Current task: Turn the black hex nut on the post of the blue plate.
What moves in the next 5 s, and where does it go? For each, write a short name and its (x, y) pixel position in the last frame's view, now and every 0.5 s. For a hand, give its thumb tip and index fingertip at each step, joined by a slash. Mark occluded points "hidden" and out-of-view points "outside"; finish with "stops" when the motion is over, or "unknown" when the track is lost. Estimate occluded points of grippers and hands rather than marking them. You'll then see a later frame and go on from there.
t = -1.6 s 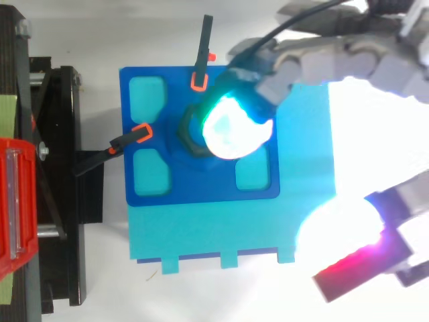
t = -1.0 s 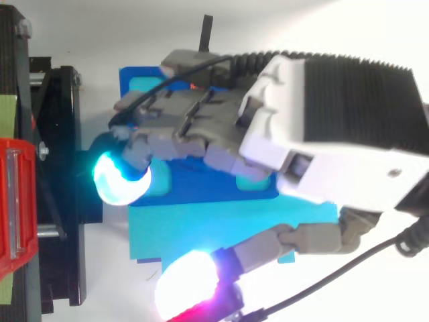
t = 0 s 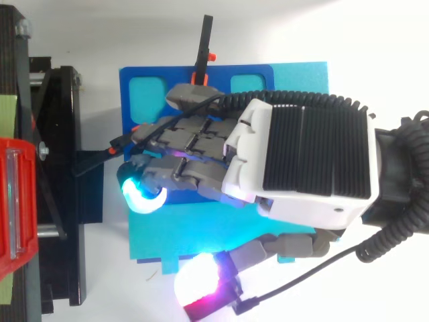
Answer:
five-fingered robot hand: (187, 284)/(144, 200) (194, 265)/(151, 187) (200, 246)/(159, 174) (198, 207)/(155, 137) (202, 191)/(157, 122) (194, 211)/(145, 137) (192, 223)/(142, 148) (197, 216)/(148, 143) (197, 220)/(148, 147) (196, 228)/(147, 156) (201, 226)/(154, 156)

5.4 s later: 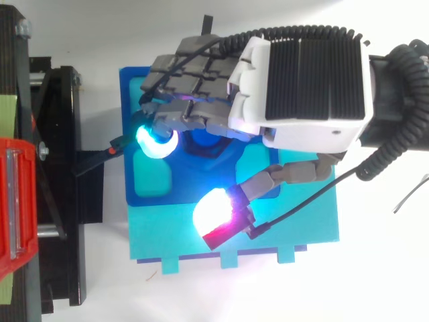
five-fingered robot hand: (204, 215)/(158, 146) (212, 193)/(163, 128) (221, 164)/(169, 104) (220, 162)/(166, 101) (208, 189)/(156, 124) (197, 216)/(146, 147) (199, 220)/(150, 152) (206, 214)/(158, 149) (213, 204)/(162, 142) (222, 183)/(164, 123) (222, 165)/(162, 104)

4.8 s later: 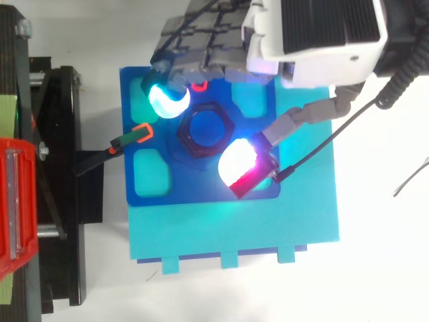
five-fingered robot hand: (229, 164)/(169, 106) (213, 166)/(152, 101) (194, 217)/(134, 142) (198, 239)/(145, 168) (219, 230)/(168, 166) (221, 221)/(167, 160) (223, 208)/(166, 151) (225, 194)/(166, 138) (233, 175)/(170, 118) (241, 153)/(178, 98) (223, 186)/(159, 122)

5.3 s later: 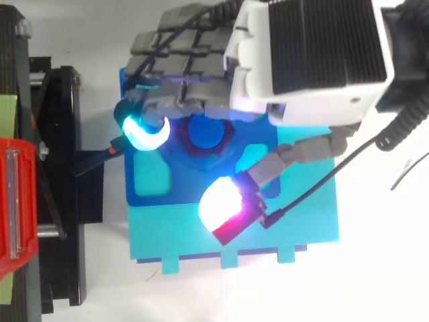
five-fingered robot hand: (210, 207)/(146, 138) (211, 224)/(151, 155) (212, 238)/(156, 171) (218, 230)/(163, 166) (225, 216)/(168, 155) (228, 201)/(167, 144) (234, 187)/(169, 131) (242, 173)/(171, 117) (254, 158)/(181, 105) (247, 165)/(178, 108) (224, 199)/(157, 137)

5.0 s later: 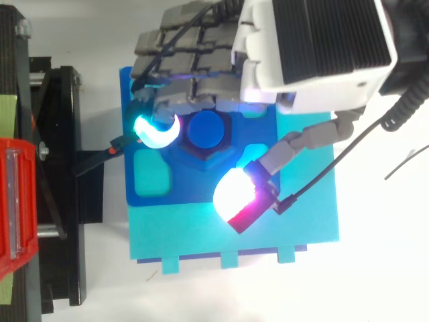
five-fingered robot hand: (225, 197)/(158, 135) (214, 223)/(152, 159) (214, 235)/(155, 171) (220, 232)/(163, 170) (223, 225)/(166, 164) (225, 214)/(166, 154) (227, 203)/(166, 144) (232, 190)/(168, 133) (238, 173)/(171, 118) (233, 178)/(165, 120) (225, 189)/(157, 127)

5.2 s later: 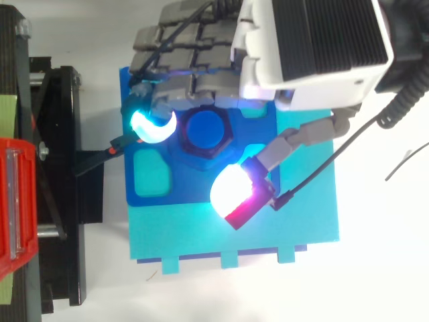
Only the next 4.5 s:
five-fingered robot hand: (222, 193)/(154, 130) (218, 222)/(154, 158) (222, 235)/(161, 172) (225, 231)/(165, 170) (227, 225)/(167, 164) (231, 213)/(168, 155) (236, 199)/(168, 147) (240, 186)/(169, 138) (244, 177)/(171, 127) (247, 167)/(175, 116)

